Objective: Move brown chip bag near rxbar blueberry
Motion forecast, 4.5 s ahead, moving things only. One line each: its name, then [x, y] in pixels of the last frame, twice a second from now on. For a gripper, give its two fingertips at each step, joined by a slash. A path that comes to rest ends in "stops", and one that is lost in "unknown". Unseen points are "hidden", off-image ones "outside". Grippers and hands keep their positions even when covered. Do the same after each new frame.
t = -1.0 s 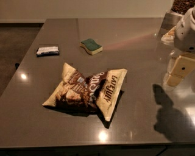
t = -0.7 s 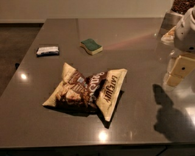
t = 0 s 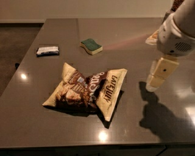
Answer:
brown chip bag: [87, 91] [87, 91] [87, 91] [85, 89] [81, 84] [77, 79] [69, 70] [63, 61] [61, 54] [64, 51]
robot gripper: [150, 90]/[147, 42] [126, 95]/[121, 49] [108, 100]/[104, 55] [94, 101]/[91, 62] [86, 93]/[85, 68] [78, 86]/[79, 74] [69, 75]/[70, 68] [62, 65]/[64, 59] [61, 58]/[62, 52] [63, 56]/[65, 50]

